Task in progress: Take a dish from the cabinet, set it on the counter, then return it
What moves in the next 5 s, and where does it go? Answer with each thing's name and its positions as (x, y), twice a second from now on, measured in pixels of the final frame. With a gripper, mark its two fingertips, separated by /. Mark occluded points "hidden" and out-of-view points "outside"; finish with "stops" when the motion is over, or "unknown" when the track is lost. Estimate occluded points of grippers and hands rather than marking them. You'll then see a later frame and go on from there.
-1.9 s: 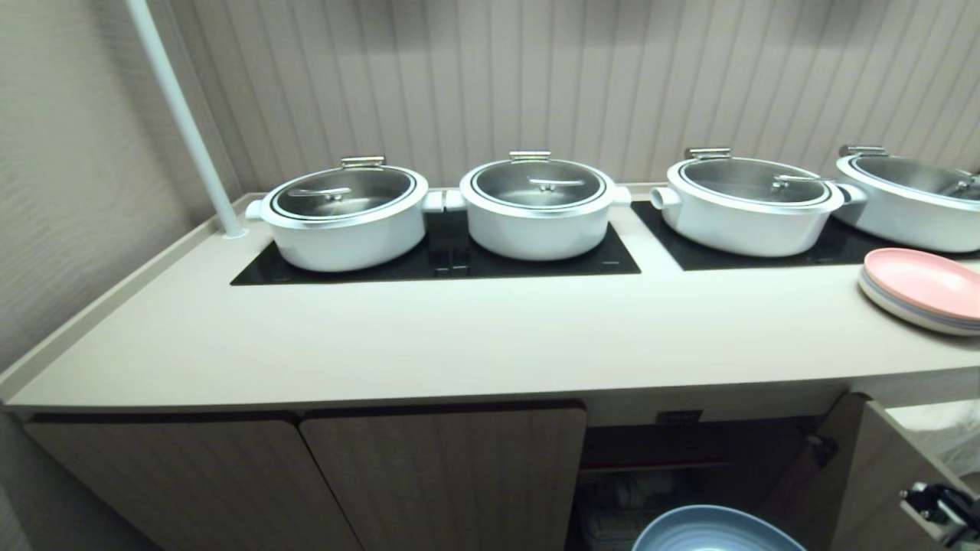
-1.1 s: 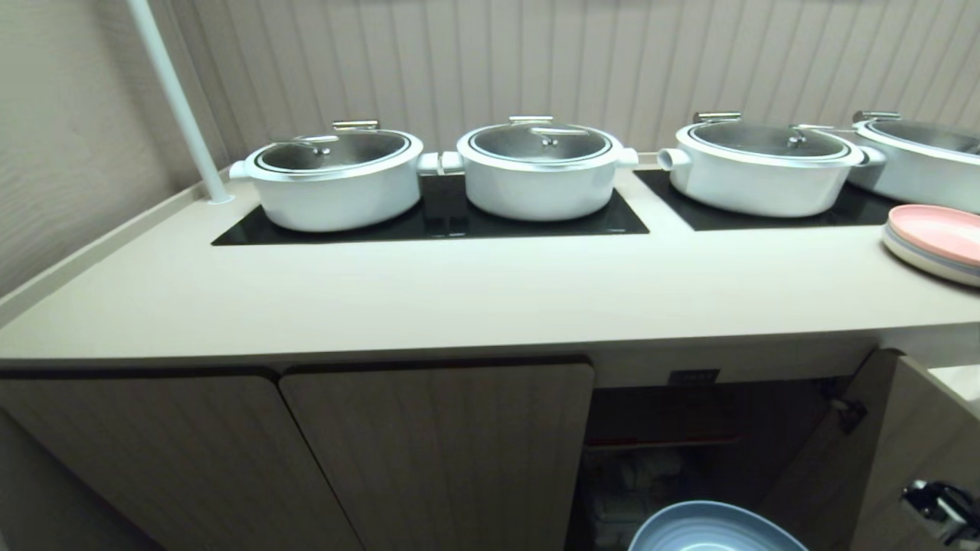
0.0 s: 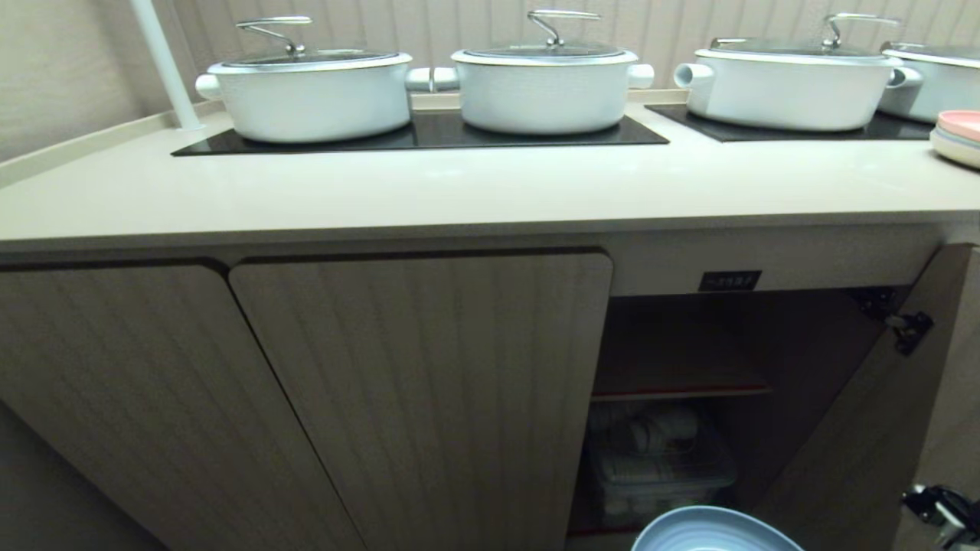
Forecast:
blue plate: (721, 548) (721, 548) (721, 548) (721, 546) (721, 545) (720, 543) (720, 538) (723, 535) (734, 518) (746, 497) (754, 471)
robot's right gripper: outside outside outside outside outside outside outside outside outside (846, 525)/(851, 527) (848, 493)/(853, 496)

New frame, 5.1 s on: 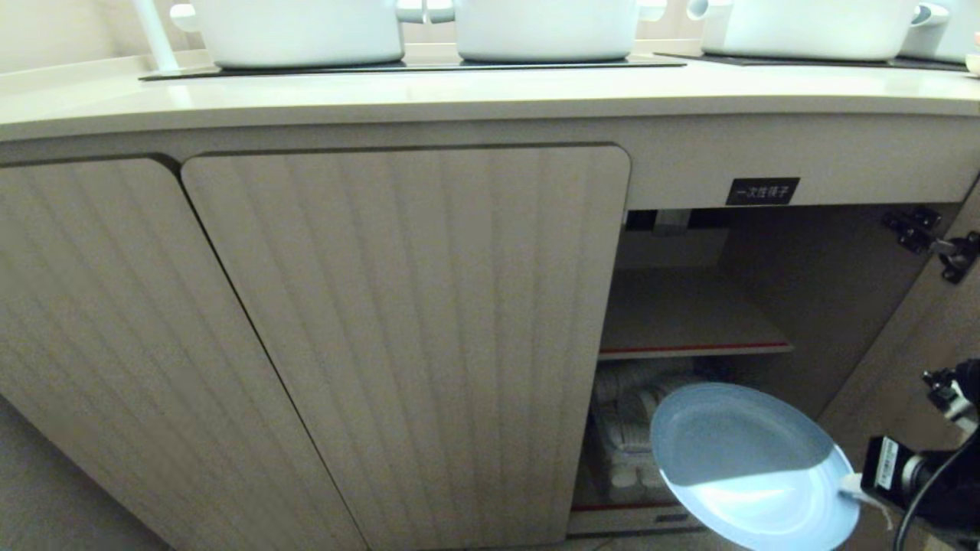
blue plate: (755, 467) (748, 448) (734, 424) (720, 400) (707, 377) (697, 366) (688, 352) (682, 336) (677, 325) (671, 321) (668, 321)
robot's right gripper: (847, 488)/(852, 491) (836, 469)/(841, 472) (817, 447)/(821, 450) (795, 418)/(799, 421) (777, 397)/(781, 400) (765, 390)/(769, 392) (753, 374)/(756, 377) (741, 358)/(744, 360) (734, 348)/(737, 350) (727, 342)/(730, 345) (721, 339)/(724, 342)

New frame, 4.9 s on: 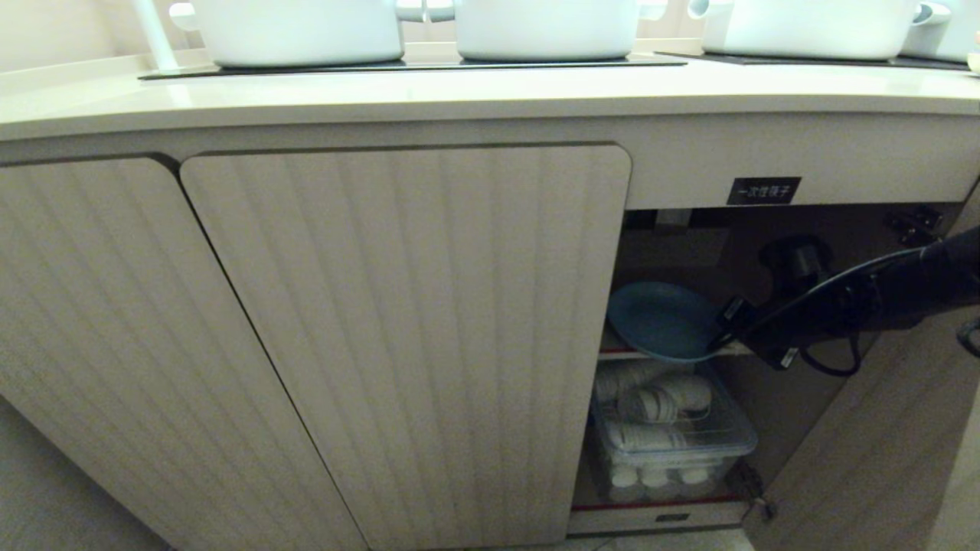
robot's right gripper: (723, 341)/(726, 343) (721, 339)/(724, 341) (720, 334)/(723, 336) (720, 335)/(723, 337) (718, 331)/(721, 333) (716, 328)/(719, 330) stops

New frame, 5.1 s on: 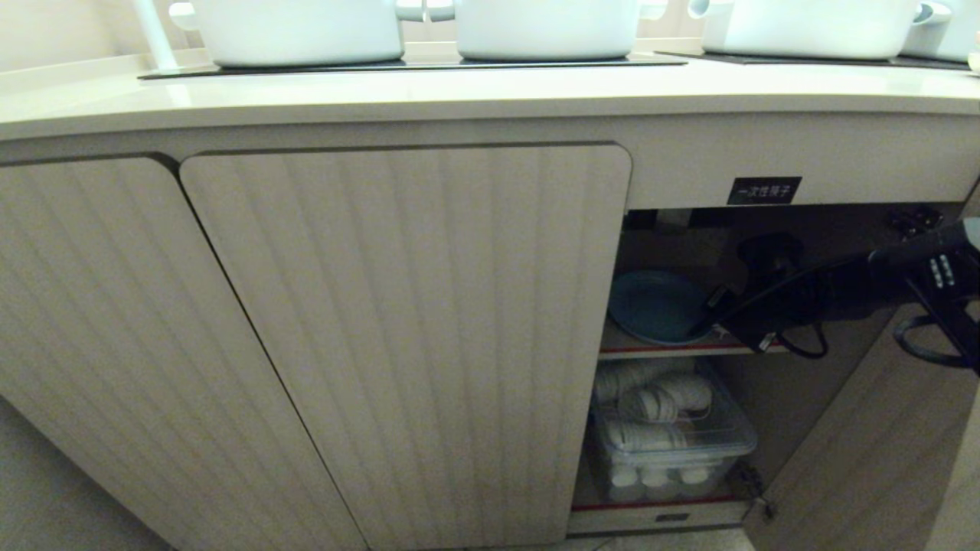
robot's right gripper: (713, 325)/(715, 327) (713, 323)/(716, 325) (713, 322)/(715, 324) (716, 321)/(718, 323) (715, 322)/(717, 324) (714, 322)/(717, 325) (701, 314)/(731, 336) (700, 315)/(740, 342) (695, 308)/(742, 331) (692, 294)/(743, 310) (692, 284)/(746, 294)

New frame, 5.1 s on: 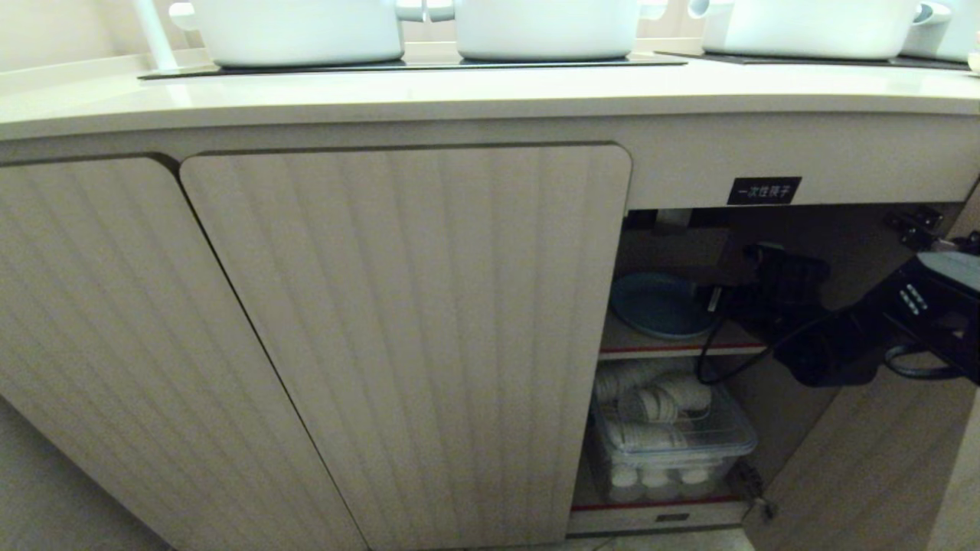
robot's right gripper: (692, 285)/(746, 294) (695, 285)/(743, 293) (719, 291)/(723, 291) (725, 291)/(727, 292) (728, 297)/(730, 297) (731, 304)/(734, 305) (743, 316)/(746, 316) (760, 326)/(762, 327) (777, 345)/(780, 346) (797, 369)/(800, 369) (812, 405)/(815, 405)

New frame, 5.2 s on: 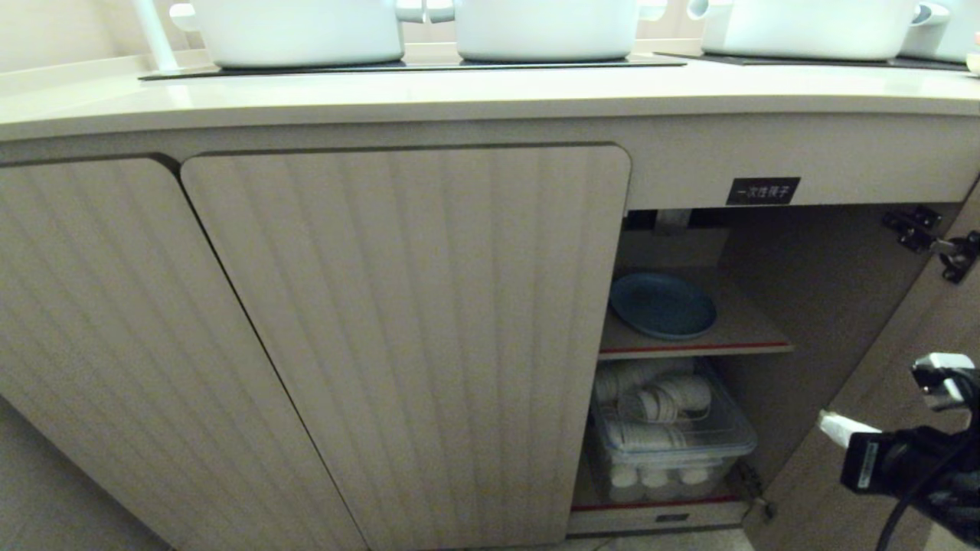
robot's right gripper: (824, 423)/(827, 423) (866, 489)/(869, 489) outside outside outside outside outside stops

